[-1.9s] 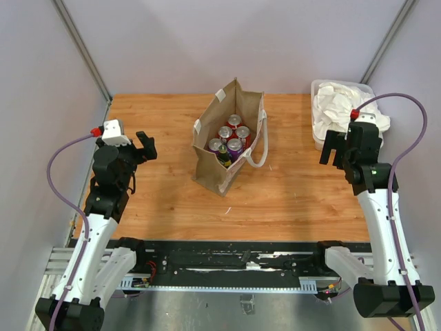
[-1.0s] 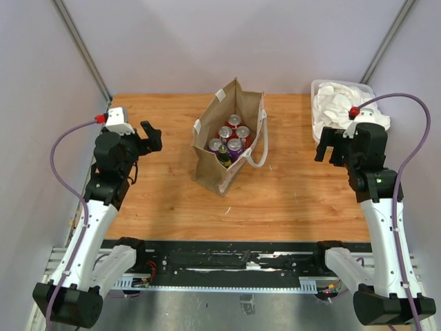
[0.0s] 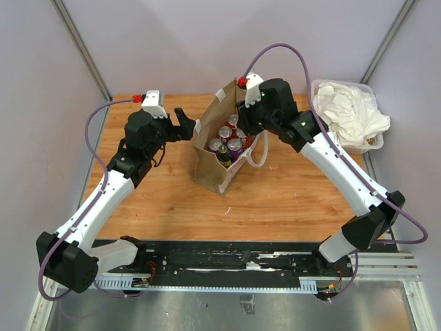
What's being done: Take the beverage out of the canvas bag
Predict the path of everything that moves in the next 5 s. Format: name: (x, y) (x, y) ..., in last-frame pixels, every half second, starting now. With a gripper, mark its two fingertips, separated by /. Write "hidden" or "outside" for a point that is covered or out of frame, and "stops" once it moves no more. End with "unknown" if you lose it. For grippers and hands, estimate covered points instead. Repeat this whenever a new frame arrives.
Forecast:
green glass bottle: (224, 159) hidden hidden hidden hidden (225, 161) (225, 161) (225, 160) (226, 158) (227, 153) (229, 146)
robot's left gripper: (171, 121)/(194, 121) (183, 134)/(205, 136) (192, 148)/(206, 150) (192, 161)/(205, 162) stops
robot's right gripper: (236, 126)/(242, 123) (214, 164)/(219, 159) (218, 181)/(222, 177) (221, 188)/(226, 184) (220, 163)/(239, 151) (220, 151)/(238, 141) (217, 152)/(232, 143) (219, 148)/(227, 144) (219, 148)/(225, 145) (220, 149)/(226, 145) (221, 128)/(227, 124)

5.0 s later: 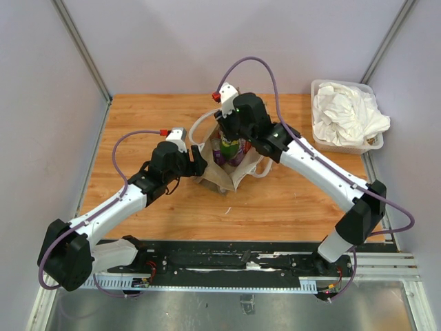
green glass bottle: (229, 143) (261, 124) (315, 141) (304, 160) (298, 155) stops
robot's right gripper: (221, 126)/(228, 122) (260, 94)/(268, 89) (316, 118)/(324, 117) (306, 137)/(313, 137) (300, 135)/(307, 135) (298, 140)/(306, 139) (293, 132)/(319, 131) (253, 108)/(274, 98) (230, 142)/(252, 130) (224, 152)/(244, 143) (224, 152)/(242, 145)

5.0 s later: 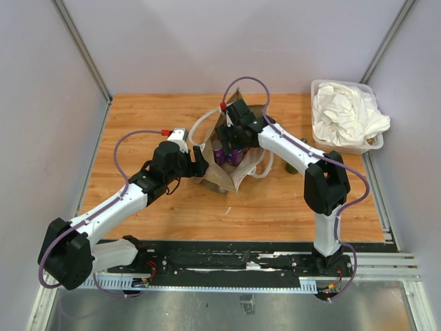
purple soda can: (234, 152) (234, 152) (234, 152) (248, 145) (262, 138) (281, 136) (292, 167) (296, 188) stops
robot's right gripper: (225, 152)/(242, 145) (226, 153)/(242, 147) (227, 155)/(241, 149) (228, 154)/(242, 148) (232, 137)/(248, 129) (275, 137)/(296, 131) (296, 187)/(316, 184) (290, 186)/(308, 187) (287, 188)/(305, 188) (284, 187)/(310, 189) (291, 140)/(314, 140)

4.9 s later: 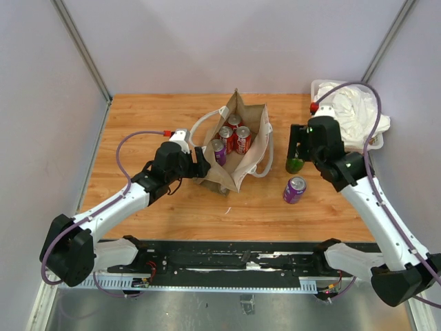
red cola can: (243, 140) (243, 140) (243, 140) (243, 140) (243, 140) (243, 140) (243, 140) (246, 127) (259, 124) (284, 156) (281, 169)
robot's right gripper: (291, 146)/(315, 147) (248, 129)/(270, 119) (233, 138)/(251, 127) (236, 135)/(254, 125) (234, 141)/(251, 131) (235, 143)/(249, 134) (236, 141)/(249, 134) (238, 131)/(252, 123) (252, 117)/(269, 107) (282, 159)/(301, 150) (269, 174)/(286, 166)

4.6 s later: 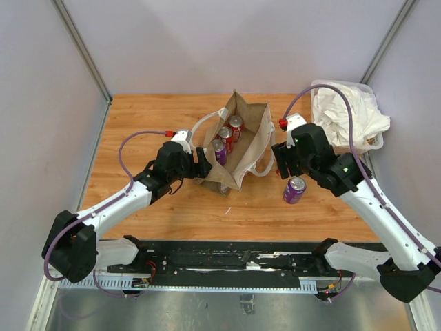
red cola can: (285, 164) (280, 170) (274, 177) (275, 183) stops
robot's right gripper: (280, 165)/(299, 157) (267, 174)/(284, 166) (268, 174)/(284, 169) (270, 183)/(285, 177) (268, 178)/(290, 170) (268, 130)/(284, 125) (238, 128)/(255, 121) (223, 128)/(244, 122) (221, 124)/(242, 122) (218, 123)/(240, 121) (217, 119)/(238, 118)

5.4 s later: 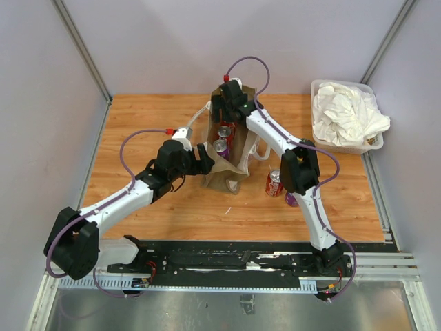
red cola can: (229, 125) (229, 125) (229, 125) (229, 124) (231, 117) (236, 112) (259, 105) (278, 137) (281, 145) (274, 149) (272, 156)
robot's right gripper: (219, 118)/(237, 117) (219, 120)/(237, 118) (222, 120)/(236, 120) (221, 122)/(235, 119) (222, 112)/(237, 108) (227, 105)/(242, 99) (249, 94)/(268, 87) (267, 128)/(285, 121) (272, 135)/(290, 131) (267, 140)/(283, 137) (265, 148)/(280, 146)

